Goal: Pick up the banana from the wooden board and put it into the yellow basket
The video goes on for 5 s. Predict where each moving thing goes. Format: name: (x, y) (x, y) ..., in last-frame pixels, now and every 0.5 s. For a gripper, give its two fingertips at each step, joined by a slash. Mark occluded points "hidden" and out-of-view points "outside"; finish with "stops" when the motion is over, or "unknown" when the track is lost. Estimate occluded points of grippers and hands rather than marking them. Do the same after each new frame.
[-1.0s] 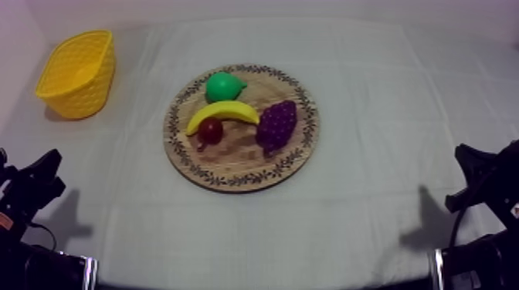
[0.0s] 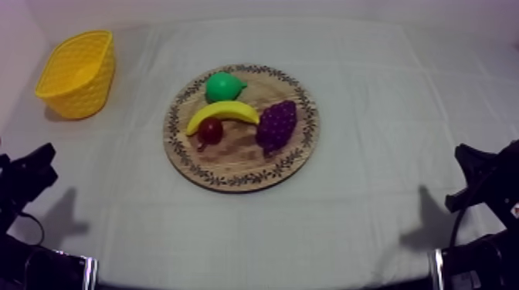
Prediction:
robot's left gripper: (53, 150)/(53, 150) (38, 107)/(38, 107) (45, 79)/(45, 79) (96, 82)/(96, 82) (179, 80)/(179, 80) (204, 75)/(204, 75) (200, 87)/(200, 87) (200, 86)/(201, 89) (194, 85)/(199, 106) (204, 90)/(211, 111) (219, 99)/(226, 118)

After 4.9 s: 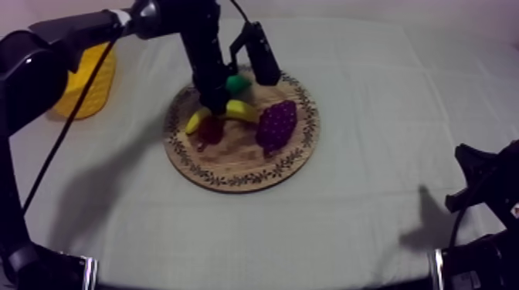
yellow toy banana: (221, 113) (222, 111) (211, 79) (200, 48) (158, 27) (98, 37) (69, 47) (79, 74) (77, 79) stops
dark red toy cherry: (210, 131) (206, 131) (217, 128) (228, 124) (238, 128) (244, 132) stops
robot's left gripper: (216, 96)/(223, 116) (223, 109)/(229, 124) (224, 108)/(230, 120) (205, 55)/(213, 68) (156, 28)/(165, 40) (90, 41)/(101, 46) (58, 53)/(70, 55) (52, 63)/(76, 63) (49, 52)/(56, 51) (38, 73)/(38, 73) (44, 132)/(44, 132)

